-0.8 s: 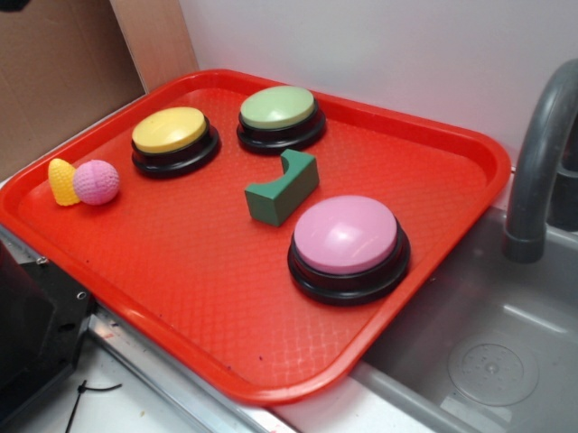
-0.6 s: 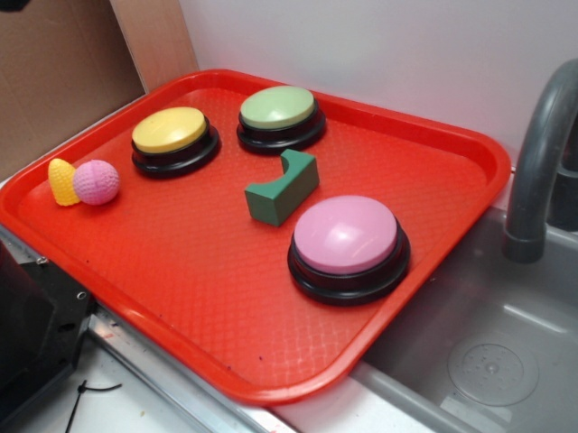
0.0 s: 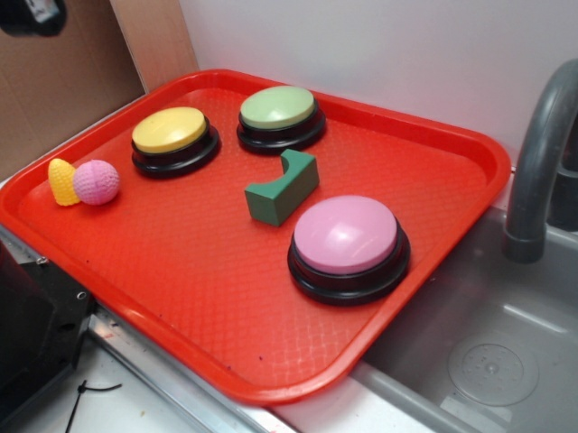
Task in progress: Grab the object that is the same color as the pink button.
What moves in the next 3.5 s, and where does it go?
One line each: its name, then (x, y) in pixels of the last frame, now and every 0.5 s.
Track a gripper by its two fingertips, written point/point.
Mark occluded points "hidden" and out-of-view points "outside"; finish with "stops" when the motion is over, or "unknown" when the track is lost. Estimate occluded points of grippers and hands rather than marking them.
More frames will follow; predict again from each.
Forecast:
pink dimpled ball: (96, 182) (96, 182) (96, 182) (96, 182) (96, 182) (96, 182) (92, 169) (106, 120)
robot's right gripper: outside/(50, 30) (20, 90)/(92, 76) (45, 146)/(118, 122) (67, 178)/(135, 152) (74, 201)/(138, 176) (83, 200)/(132, 181) (84, 195)/(123, 185) (99, 131)/(137, 132)

